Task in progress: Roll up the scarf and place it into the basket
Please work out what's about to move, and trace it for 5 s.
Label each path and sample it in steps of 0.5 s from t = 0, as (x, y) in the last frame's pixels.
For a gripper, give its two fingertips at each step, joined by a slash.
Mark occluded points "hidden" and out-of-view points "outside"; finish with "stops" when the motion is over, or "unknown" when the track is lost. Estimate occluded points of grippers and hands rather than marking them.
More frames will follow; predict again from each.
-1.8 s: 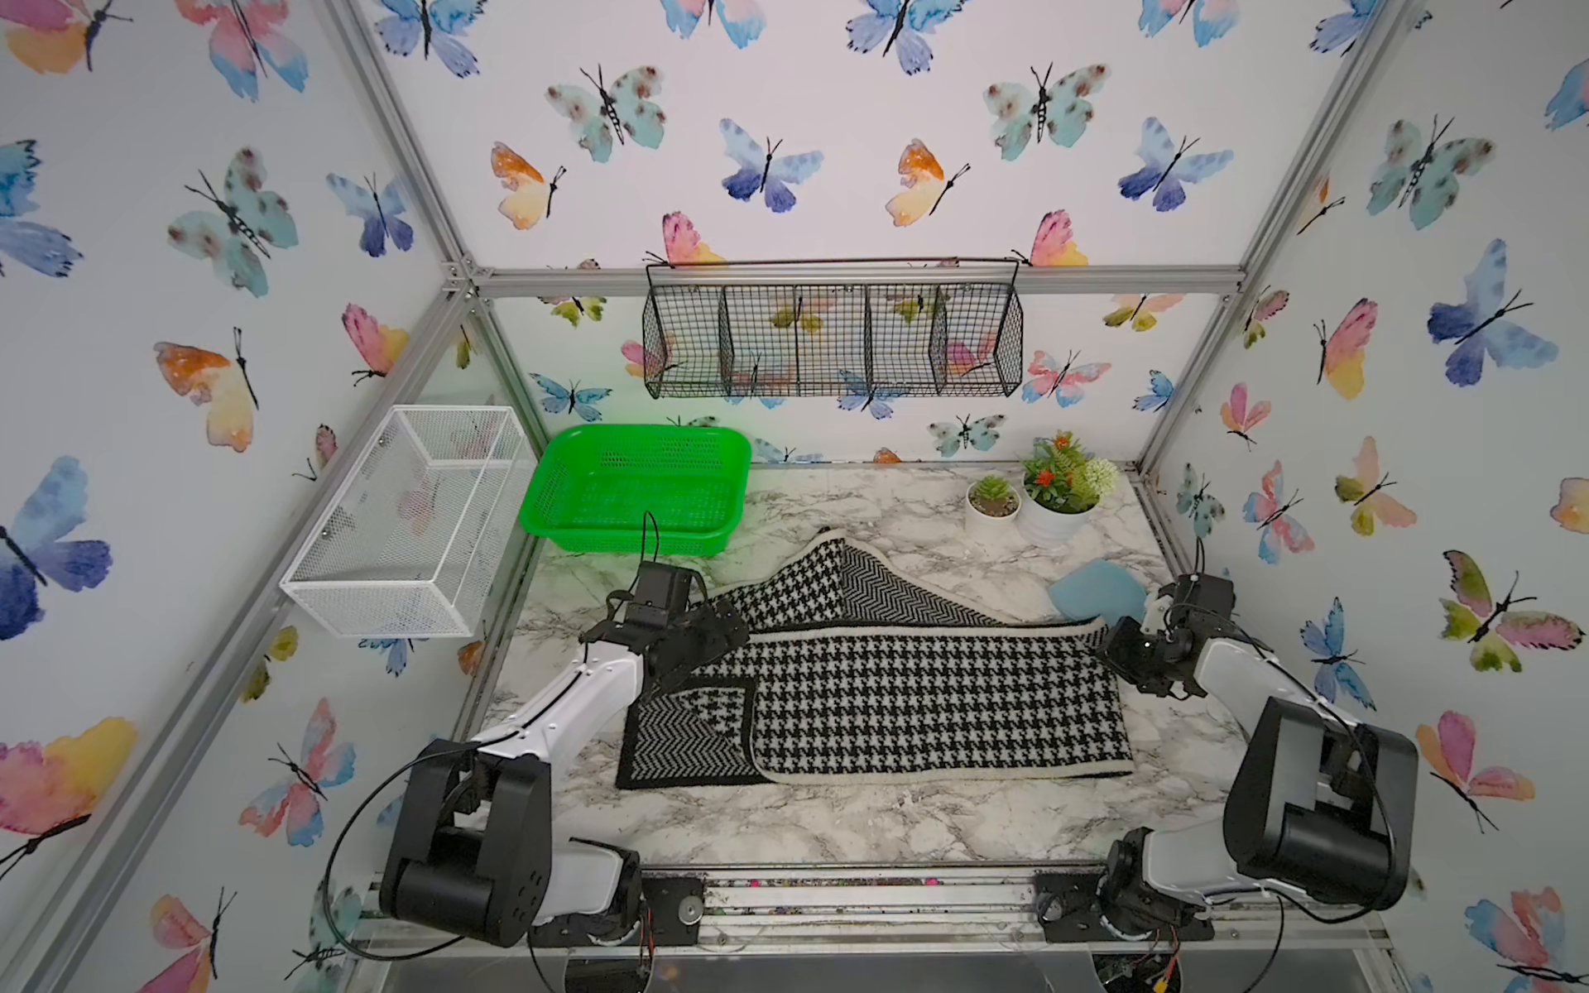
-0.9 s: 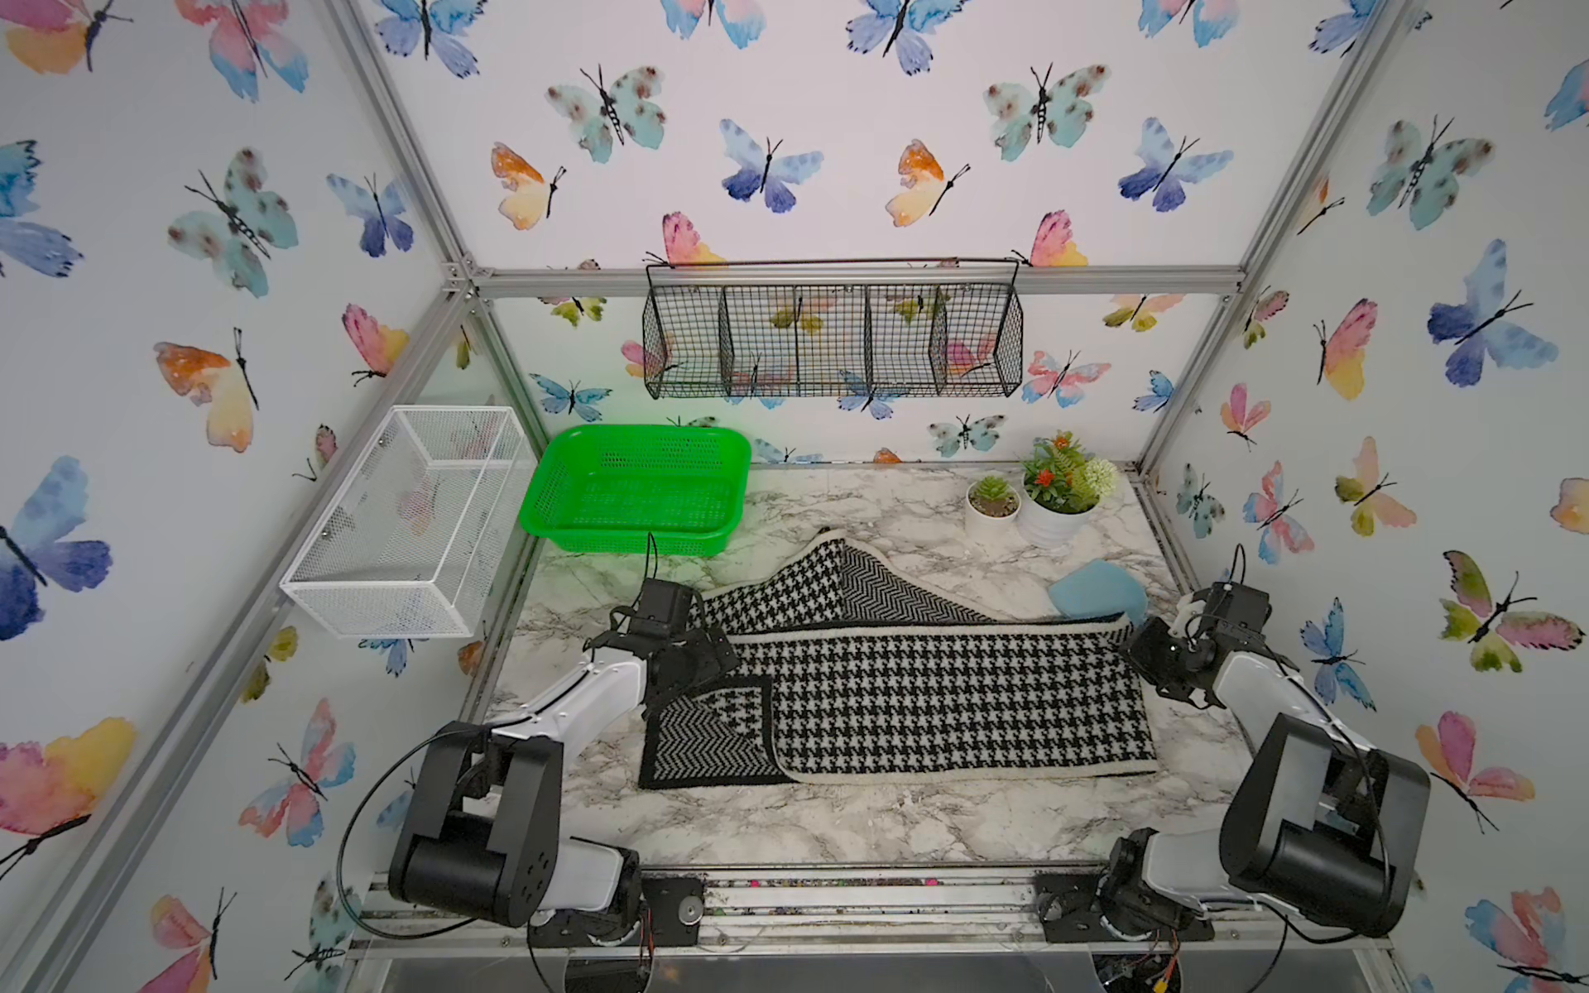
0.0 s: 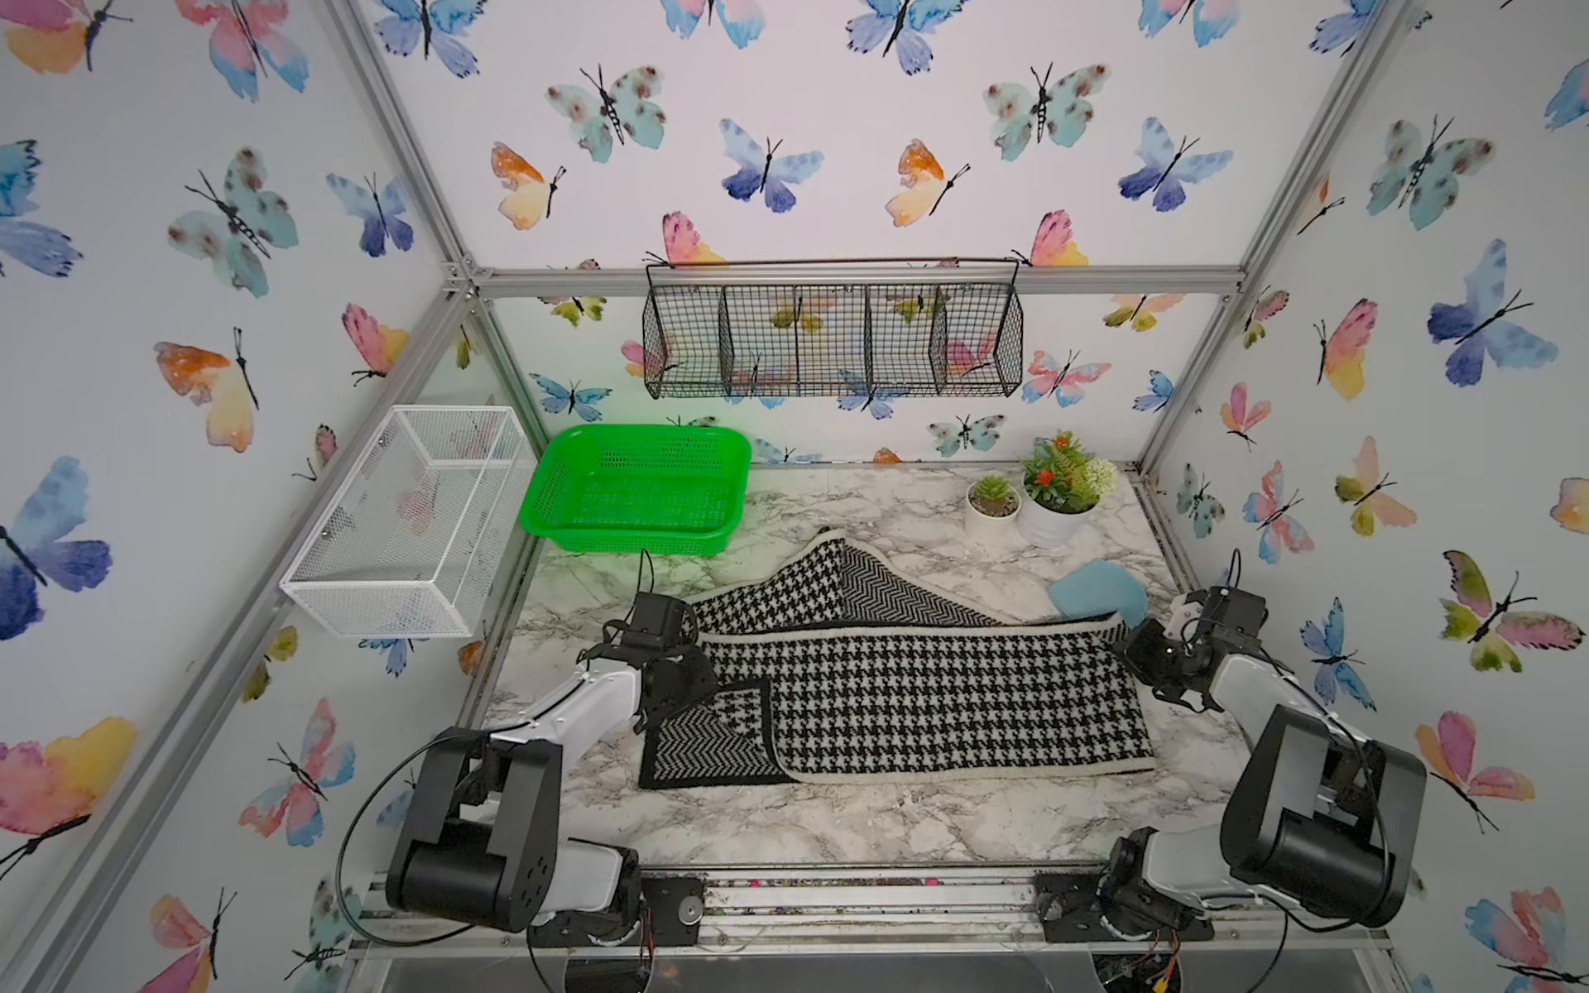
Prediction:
robot's left gripper: (695, 697)/(713, 685) (700, 679)/(702, 678) (684, 667)/(686, 666) (670, 649)/(672, 647) (670, 661)/(672, 659) (655, 685)/(665, 677) (638, 678)/(691, 638) (677, 675)/(727, 639) (692, 669)/(741, 634) (713, 669)/(763, 639) (785, 666)/(837, 645)
robot's right gripper: (1119, 646)/(1119, 646) (1109, 637)/(1122, 650) (1103, 638)/(1117, 653) (1104, 639)/(1116, 652) (1099, 642)/(1111, 655) (1095, 645)/(1106, 658) (1089, 659)/(1099, 671) (1083, 663)/(1099, 681) (1072, 674)/(1089, 692) (1089, 667)/(1090, 667) (1126, 584)/(1127, 584)

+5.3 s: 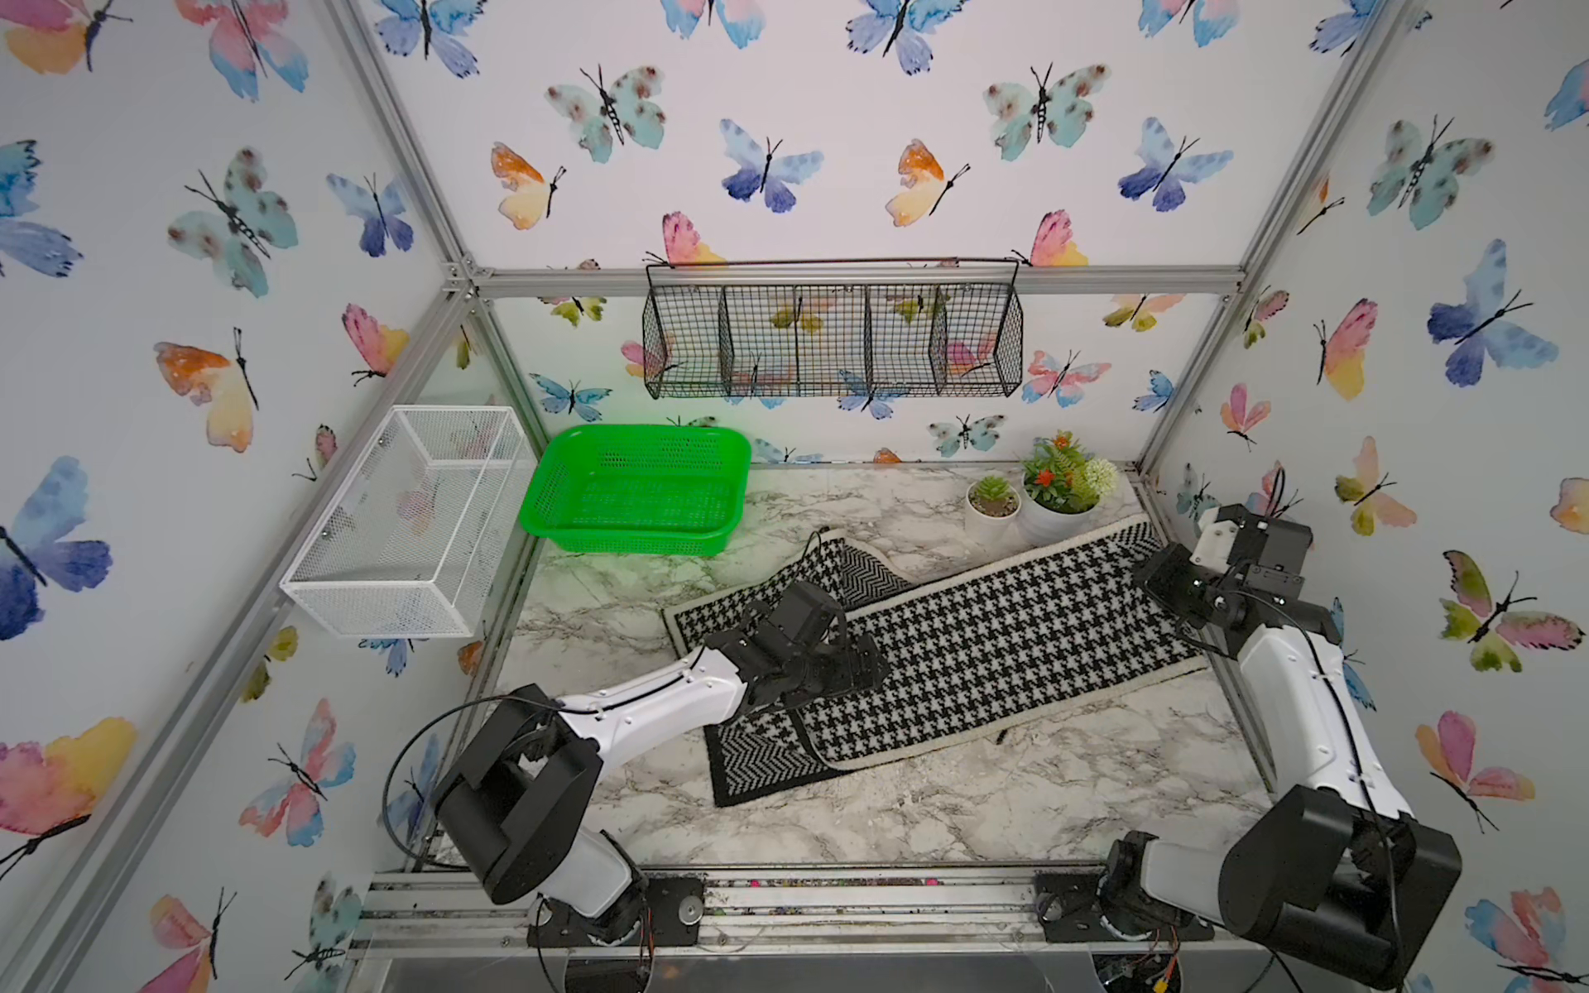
black and white patterned scarf: (929, 653) (944, 643) (947, 643) (956, 642) (963, 639) (940, 648) (870, 660) (849, 665) stops
robot's left gripper: (830, 684)/(886, 669) (792, 734)/(854, 723) (748, 703)/(809, 683) (745, 685)/(802, 662) (738, 660)/(793, 637) (759, 640)/(813, 618) (764, 669)/(817, 647) (724, 665)/(773, 634) (719, 685)/(768, 654) (713, 680)/(761, 648) (711, 675)/(758, 643)
robot's right gripper: (1139, 565)/(1140, 566) (1152, 536)/(1153, 537) (1161, 533)/(1162, 534) (1173, 537)/(1174, 538) (1183, 535)/(1184, 535) (1112, 552)/(1113, 553) (947, 583)/(947, 584) (851, 630)/(853, 630) (794, 637)/(795, 637) (768, 665)/(770, 665) (762, 650)/(812, 649)

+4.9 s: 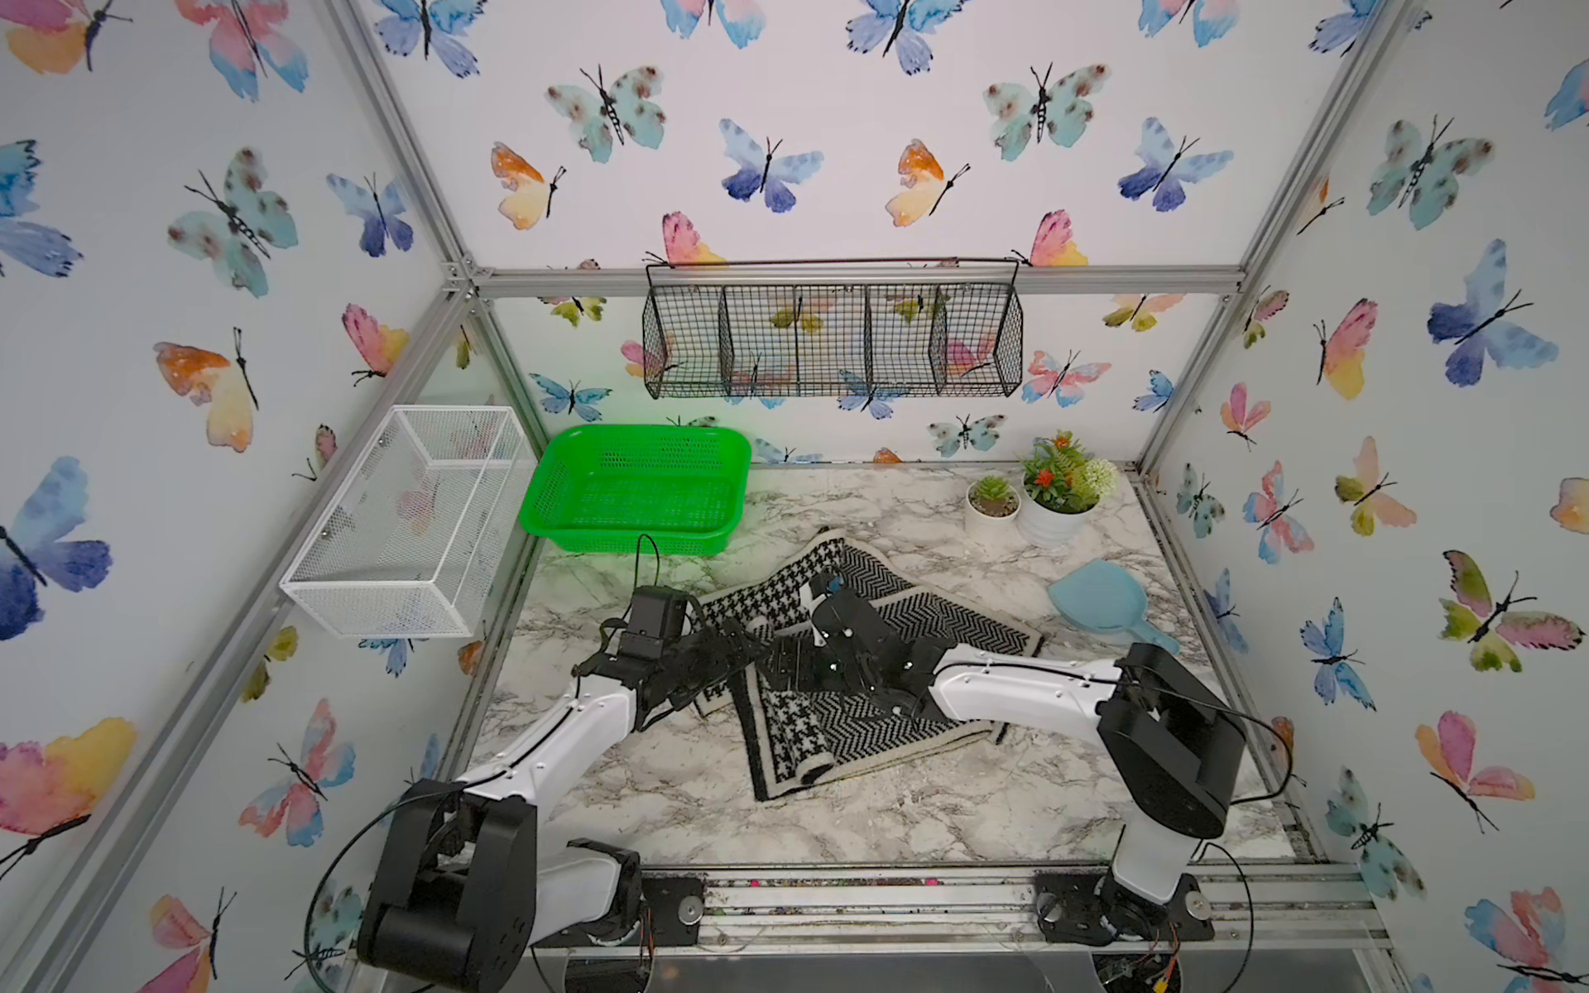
black and white patterned scarf: (852, 665) (852, 665) (853, 663) (854, 660) (853, 660) (848, 658) (847, 658) (847, 658) (848, 651) (846, 635) (839, 617)
robot's left gripper: (711, 677)/(758, 645) (747, 669)/(794, 640) (756, 701)/(803, 671) (758, 678)/(806, 649) (746, 664)/(795, 635) (737, 744)/(795, 716) (714, 768)/(774, 741) (738, 757)/(773, 742) (755, 742)/(758, 740) (722, 630)/(725, 629) (754, 508)/(756, 507)
robot's right gripper: (755, 659)/(797, 659) (913, 592)/(971, 599) (931, 646)/(968, 651) (942, 657)/(943, 657) (943, 658)/(944, 658) (933, 652)/(933, 652) (932, 649)/(933, 649) (932, 648)/(933, 648) (932, 646)/(933, 647) (912, 649)/(913, 649) (911, 648)/(912, 648)

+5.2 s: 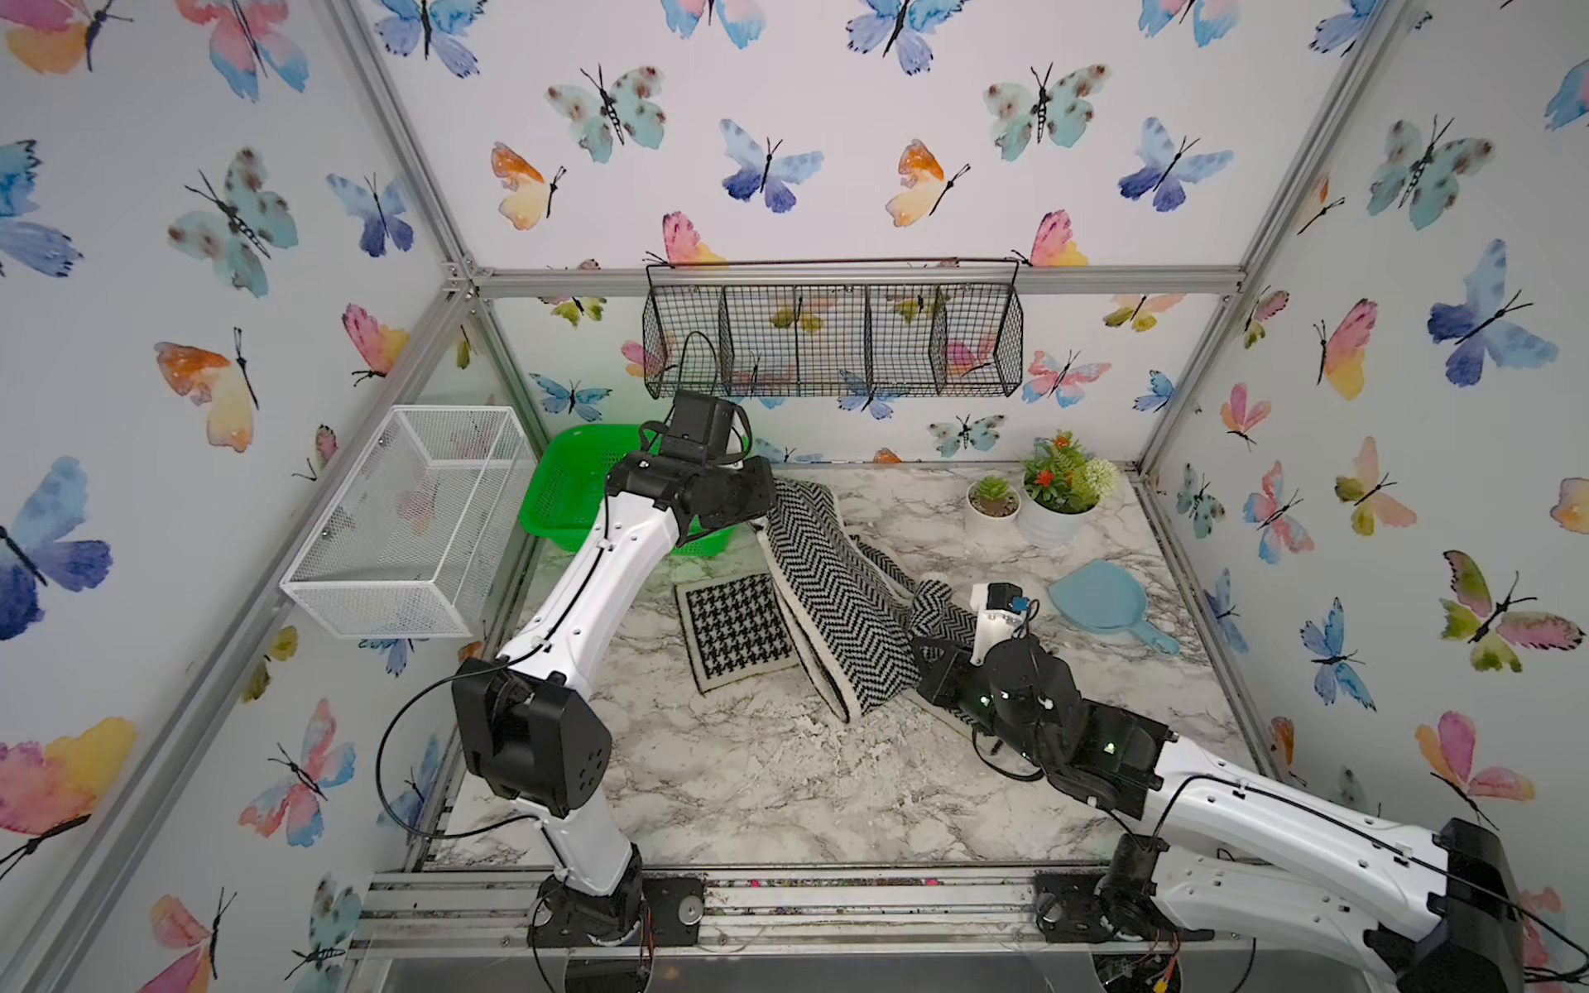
black and white patterned scarf: (837, 611) (840, 643) (836, 654) (836, 655) (839, 655) (840, 656) (831, 664) stops
robot's left gripper: (763, 497)/(766, 496) (720, 588)/(722, 587) (686, 597)/(718, 585) (674, 589)/(729, 571) (713, 665)/(765, 643) (725, 625)/(776, 603) (717, 613)/(769, 596) (704, 622)/(758, 606) (724, 714)/(773, 692) (734, 760)/(785, 739) (731, 770)/(781, 749)
robot's right gripper: (912, 644)/(913, 645) (843, 726)/(844, 726) (801, 739)/(829, 740) (818, 659)/(879, 657) (841, 681)/(891, 675) (873, 722)/(874, 722) (847, 778)/(847, 778) (807, 750)/(854, 743) (809, 584)/(848, 584) (801, 597)/(831, 595) (817, 594)/(822, 594)

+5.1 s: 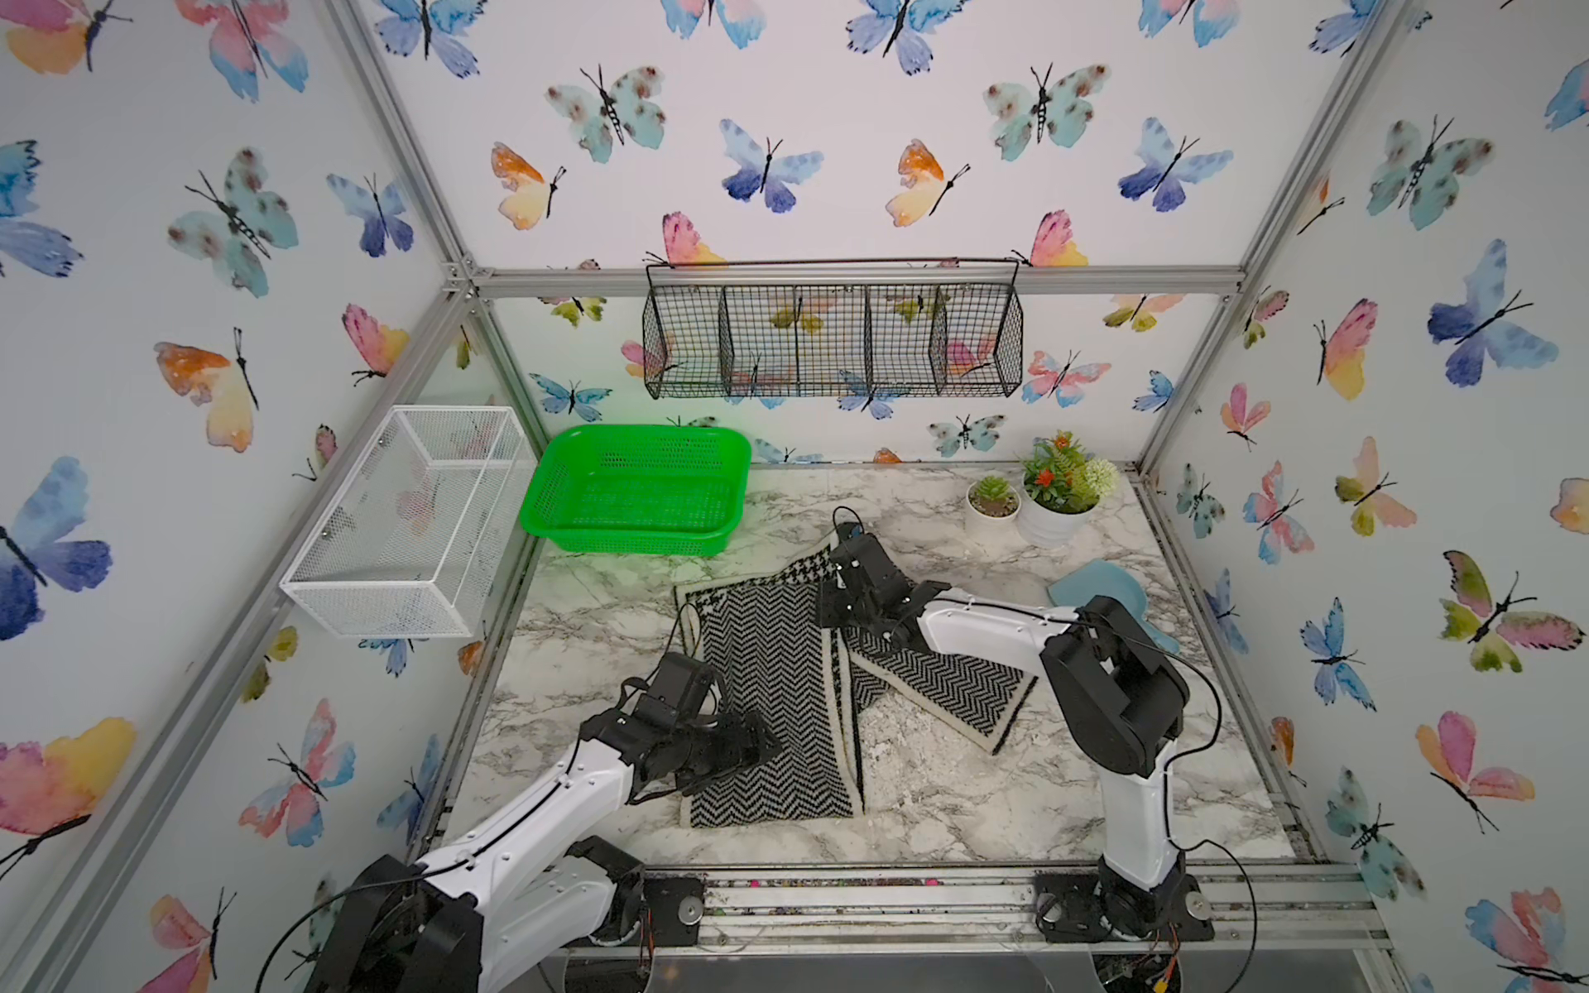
robot's left gripper: (730, 771)/(780, 749) (723, 770)/(775, 749) (728, 733)/(780, 713) (751, 648)/(794, 622) (747, 671)/(784, 641) (751, 666)/(787, 636) (749, 619)/(786, 590) (700, 600)/(749, 575) (670, 611)/(728, 586) (688, 648)/(741, 626) (708, 672)/(757, 650)
robot's right gripper: (820, 591)/(821, 591) (844, 574)/(845, 574) (828, 575)/(870, 564) (813, 757)/(845, 716) (800, 812)/(819, 767) (812, 813)/(824, 777) (812, 805)/(813, 803) (759, 801)/(760, 799) (770, 730)/(771, 729) (774, 718)/(775, 718) (796, 744)/(796, 744)

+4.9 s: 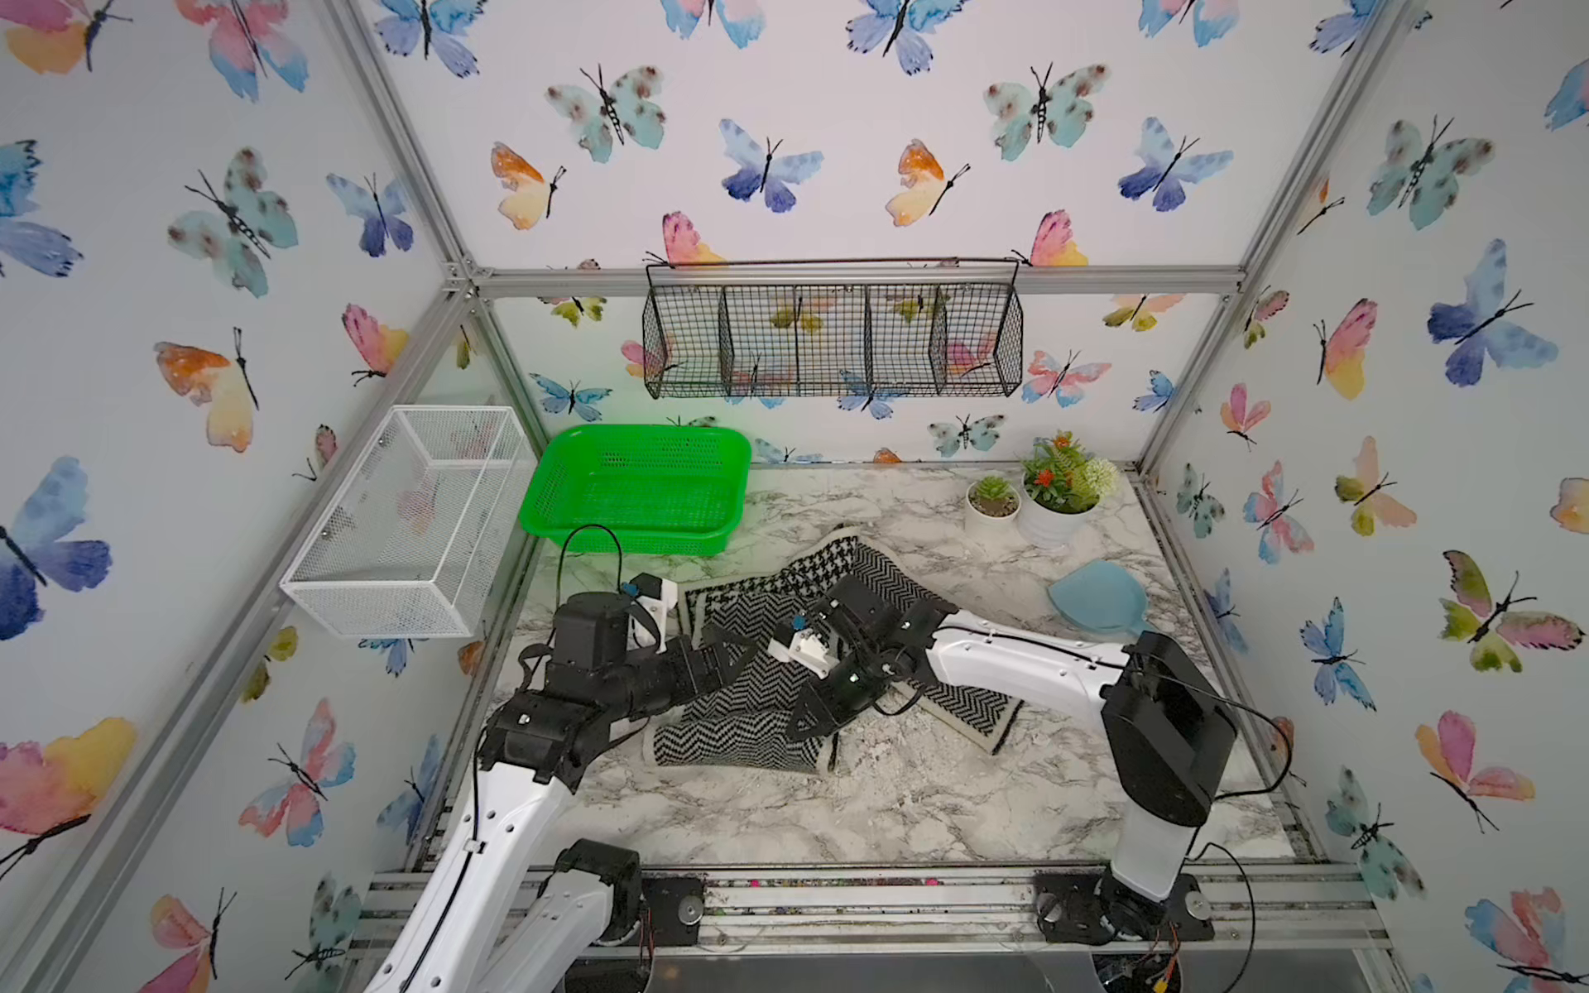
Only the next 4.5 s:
robot's left gripper: (706, 669)/(755, 647) (727, 695)/(777, 677) (737, 722)/(791, 707) (734, 744)/(789, 727) (716, 729)/(774, 709) (697, 728)/(755, 705) (712, 711)/(769, 693) (715, 706)/(770, 687) (713, 690)/(766, 668) (675, 636)/(730, 612)
robot's right gripper: (789, 735)/(790, 734) (799, 762)/(800, 762) (796, 727)/(797, 727) (804, 725)/(805, 725) (809, 721)/(823, 715) (824, 699)/(849, 681) (787, 754)/(813, 709) (798, 783)/(817, 736) (809, 756)/(809, 754) (779, 770)/(781, 768)

